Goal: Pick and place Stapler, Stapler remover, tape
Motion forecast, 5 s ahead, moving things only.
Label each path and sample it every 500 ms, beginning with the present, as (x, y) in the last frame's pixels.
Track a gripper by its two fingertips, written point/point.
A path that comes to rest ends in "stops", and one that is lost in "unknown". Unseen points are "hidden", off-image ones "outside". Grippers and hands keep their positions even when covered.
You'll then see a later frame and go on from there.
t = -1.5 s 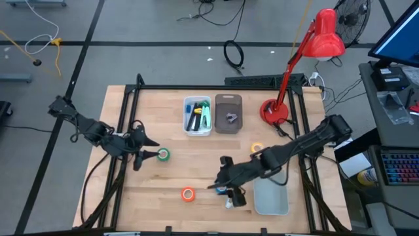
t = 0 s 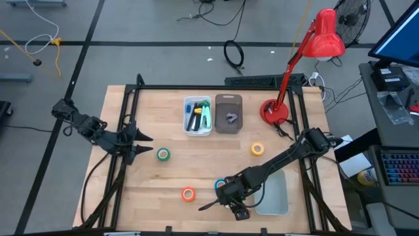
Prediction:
robot's right gripper: (233, 211)/(230, 202) (233, 208)/(231, 198) (234, 205)/(232, 197) (233, 203)/(232, 199) (231, 200)/(231, 199) (230, 199)/(230, 199) (231, 197)/(231, 197) (232, 200)/(232, 200) (226, 184)/(226, 184) (220, 126)/(220, 126) (227, 106)/(227, 106)

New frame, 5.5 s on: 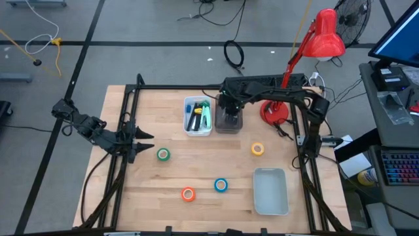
robot's right gripper: (226, 114)/(226, 114) (225, 119)/(225, 119) (225, 121)/(225, 121) (225, 123)/(225, 121) (226, 124)/(225, 119) (226, 122)/(226, 117) (223, 115)/(224, 111) (230, 116)/(231, 113) (233, 116)/(235, 112) (228, 115)/(228, 114) (227, 115)/(228, 113)

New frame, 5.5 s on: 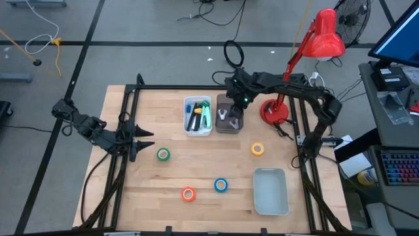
yellow tape roll: (257, 149) (257, 149) (257, 149) (257, 149) (257, 149) (257, 149) (258, 147) (258, 144) (256, 133) (256, 145) (273, 174)
robot's right gripper: (228, 118)/(230, 113) (235, 141)/(235, 135) (249, 150)/(252, 145) (253, 153)/(257, 148) (252, 151)/(256, 147) (252, 152)/(257, 149) (254, 153)/(256, 151) (256, 148)/(257, 147) (253, 139)/(253, 138) (255, 152)/(255, 151) (269, 176)/(270, 176)

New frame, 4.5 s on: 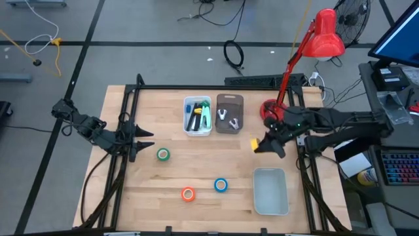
yellow tape roll: (256, 145) (273, 174) (272, 178) (272, 181) stops
robot's right gripper: (255, 152)/(255, 151) (269, 176)/(270, 176) (267, 182)/(268, 181) (266, 185)/(268, 184) (267, 184)/(268, 184) (267, 184)/(269, 183) (263, 186)/(267, 185) (257, 191)/(259, 190) (234, 171)/(234, 171) (220, 175)/(220, 174) (222, 183)/(223, 178)

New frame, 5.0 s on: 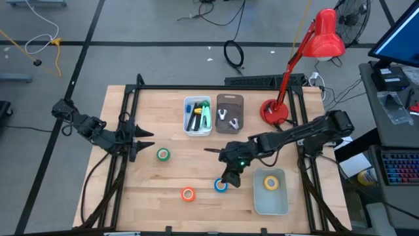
blue tape roll: (221, 185) (221, 185) (221, 185) (221, 185) (221, 184) (219, 182) (230, 178) (258, 193) (275, 201) stops
robot's right gripper: (222, 183)/(223, 178) (222, 186)/(222, 181) (220, 181)/(220, 175) (218, 180)/(219, 175) (220, 181)/(220, 176) (218, 177)/(218, 176) (230, 175)/(230, 174) (266, 190)/(266, 188) (275, 194)/(275, 193) stops

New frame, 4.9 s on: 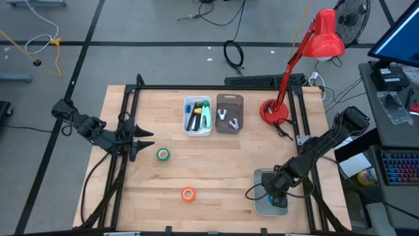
blue tape roll: (276, 199) (276, 201) (276, 203) (275, 207) stops
light grey-blue tray: (270, 192) (270, 194) (270, 197) (271, 202) stops
robot's left gripper: (154, 135)/(155, 143) (154, 134)/(155, 142) (154, 132)/(155, 140) (154, 132)/(155, 141) (154, 132)/(155, 140) (164, 141)/(164, 149) (181, 171)/(181, 180) (183, 188)/(183, 194) (186, 185)/(187, 190) stops
robot's right gripper: (275, 195)/(275, 193) (276, 198)/(276, 196) (276, 201)/(276, 197) (276, 207)/(276, 202) (263, 199)/(263, 197) (262, 170)/(262, 170) (267, 162)/(267, 162) (273, 159)/(273, 159) stops

